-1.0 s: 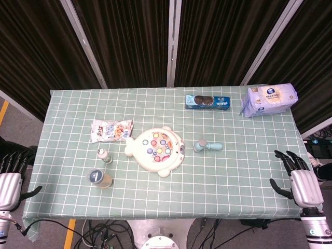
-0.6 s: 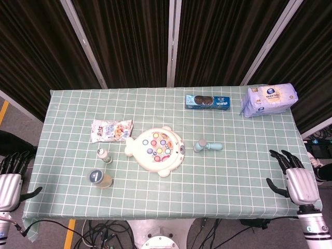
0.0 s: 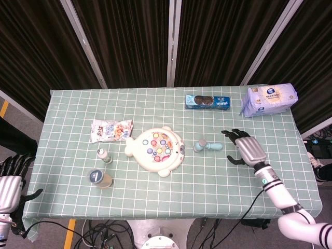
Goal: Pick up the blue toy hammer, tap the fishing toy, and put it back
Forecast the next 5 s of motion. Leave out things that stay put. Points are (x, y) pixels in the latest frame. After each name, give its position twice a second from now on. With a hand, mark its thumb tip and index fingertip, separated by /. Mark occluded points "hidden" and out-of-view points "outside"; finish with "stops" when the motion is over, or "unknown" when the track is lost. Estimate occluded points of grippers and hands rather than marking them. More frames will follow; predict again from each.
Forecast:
blue toy hammer: (208, 146) (208, 146) (208, 146) (207, 146) (207, 146) (207, 144) (201, 140) (175, 143) (170, 145) (163, 146) (158, 146)
left robot hand: (43, 190)/(30, 155) (43, 189)/(31, 155) (43, 189)/(31, 155) (42, 190)/(30, 155) (42, 190)/(30, 155) (40, 191)/(27, 156) (40, 190)/(27, 155) (40, 191)/(27, 155) (40, 192)/(27, 156) (39, 192)/(25, 157) (38, 192)/(23, 157)
right robot hand: (227, 156)/(222, 132) (208, 150)/(202, 135) (206, 149)/(202, 138) (206, 149)/(203, 139) (205, 148)/(205, 140) (205, 146)/(205, 140) (200, 143)/(199, 136) (175, 145)/(171, 138) (171, 148)/(166, 140) (164, 149)/(158, 141) (159, 148)/(153, 140)

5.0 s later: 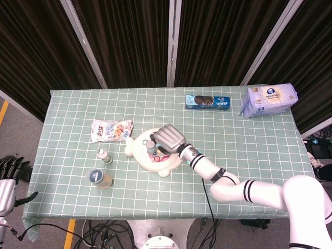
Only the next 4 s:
blue toy hammer: (158, 146) (161, 143) (197, 136) (204, 144) (204, 148) (203, 147) stops
right robot hand: (159, 148)/(153, 140) (162, 145)/(156, 138) (196, 140)/(195, 133) (202, 147)/(200, 139) (202, 152)/(199, 143) (203, 150)/(198, 140) (200, 148)/(196, 138) (204, 150)/(198, 132) (210, 152)/(201, 123)

